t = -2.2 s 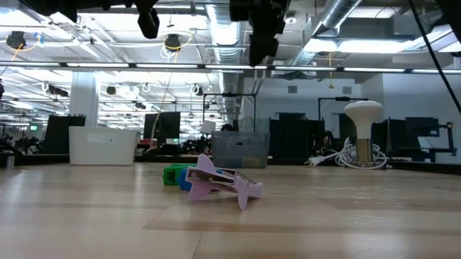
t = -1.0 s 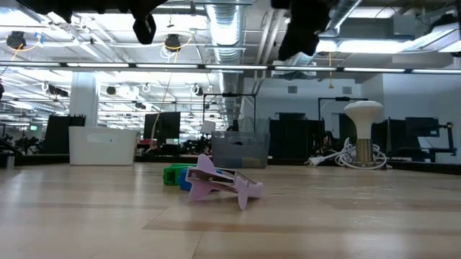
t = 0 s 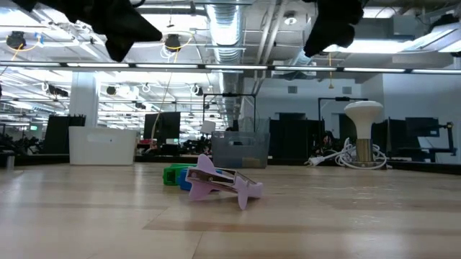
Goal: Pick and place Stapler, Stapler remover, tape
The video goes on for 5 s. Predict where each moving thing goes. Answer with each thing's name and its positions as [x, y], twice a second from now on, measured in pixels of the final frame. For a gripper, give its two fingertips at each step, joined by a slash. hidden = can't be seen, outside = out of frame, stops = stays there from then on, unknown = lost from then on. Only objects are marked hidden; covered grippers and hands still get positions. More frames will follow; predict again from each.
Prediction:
robot's left gripper: [162, 37]/[162, 37] [114, 51]/[113, 50] [99, 64]/[99, 64] outside outside outside outside outside outside outside outside
robot's right gripper: [305, 53]/[306, 56] [309, 58]/[310, 60] [308, 59]/[309, 62] [308, 60]/[309, 62] [304, 67]/[306, 69] [303, 71]/[305, 73] stops

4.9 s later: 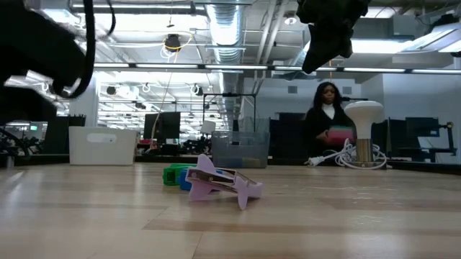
pale star-shaped staple remover: hidden hidden hidden hidden hidden hidden hidden [87, 94] [101, 96] [116, 97] [112, 112]
robot's left gripper: outside outside outside outside outside outside [39, 144]/[29, 141] [125, 92]/[126, 89] [140, 96]/[141, 95] [131, 102]/[133, 103] [119, 111]/[123, 112]

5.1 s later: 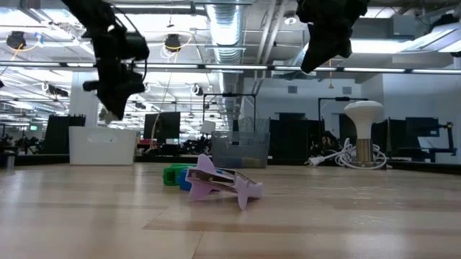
pale star-shaped staple remover: [110, 115] [107, 133] [107, 142] hidden hidden hidden hidden hidden hidden hidden hidden
robot's left gripper: [117, 118]/[120, 119] [112, 140]/[116, 141] [112, 148]/[118, 149] [121, 131]/[126, 132] [145, 89]/[147, 87] [137, 78]/[137, 75] [127, 83]/[127, 82] stops
robot's right gripper: [302, 70]/[304, 72] [302, 71]/[304, 72] [303, 71]/[305, 73] [303, 71]/[305, 73] [304, 70]/[305, 72] [285, 50]/[284, 54] [216, 58]/[216, 63] [214, 79]/[209, 82] [208, 106]/[202, 107] [193, 101]/[181, 101] [188, 150]/[177, 149]

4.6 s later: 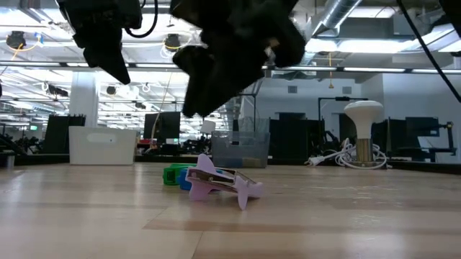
green mini stapler: [173, 176] [170, 177] [167, 177] [165, 177] [163, 177] [162, 177] stops
blue mini stapler: [200, 180] [200, 180] [200, 180] [200, 180] [200, 180] [200, 180] [200, 180] [220, 181] [233, 181] stops
robot's left gripper: [128, 84]/[128, 83] [125, 85]/[125, 84] [125, 86]/[125, 85] [123, 87]/[123, 86] [121, 88]/[121, 87] stops
robot's right gripper: [196, 115]/[183, 115] [187, 153]/[176, 152] [190, 170]/[179, 168] [187, 175]/[179, 173] [179, 170]/[172, 168] [182, 131]/[173, 133] [167, 128]/[159, 128] [173, 167]/[159, 165] [165, 174]/[158, 172] [162, 169]/[157, 168] [165, 157]/[154, 155]

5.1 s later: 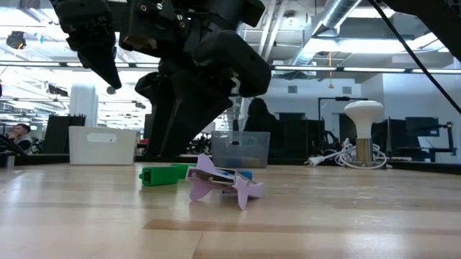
green mini stapler: [159, 176] [169, 176] [170, 176] [171, 176] [172, 171] [183, 153] [196, 133] [206, 112] [219, 111] [230, 119] [240, 132]
robot's left gripper: [119, 89]/[119, 88] [119, 89]/[119, 88] [119, 89]/[119, 88] [117, 90]/[117, 89] [115, 91]/[115, 90] [114, 91]/[114, 91] [112, 92]/[111, 92] [109, 94]/[108, 93] stops
robot's right gripper: [164, 156]/[151, 154] [164, 183]/[151, 178] [169, 189]/[160, 185] [164, 183]/[158, 181] [164, 180]/[159, 178] [157, 135]/[153, 135] [191, 137]/[188, 138] [201, 113]/[199, 115] [214, 111]/[215, 112] [228, 126]/[230, 127] [238, 139]/[239, 140]

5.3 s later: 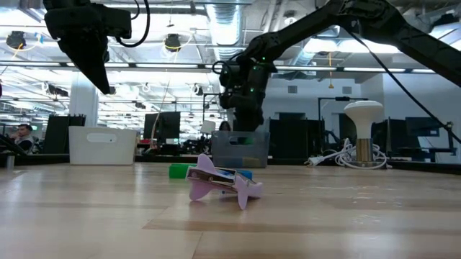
green mini stapler: [246, 140] [243, 155] [243, 159] stops
robot's left gripper: [107, 94]/[107, 93] [107, 94]/[107, 94] [107, 94]/[107, 94] [108, 94]/[108, 94] [113, 93]/[112, 93] [115, 92]/[115, 92] [137, 80]/[137, 79] [147, 72]/[146, 71] [148, 72]/[147, 71] stops
robot's right gripper: [239, 144]/[241, 144] [236, 143]/[239, 144] [248, 134]/[249, 136] [231, 71]/[231, 74] [235, 14]/[235, 16] [248, 20]/[248, 20] [276, 31]/[276, 31] [277, 57]/[277, 57] [222, 8]/[222, 8] outside [215, 54]/[215, 54]

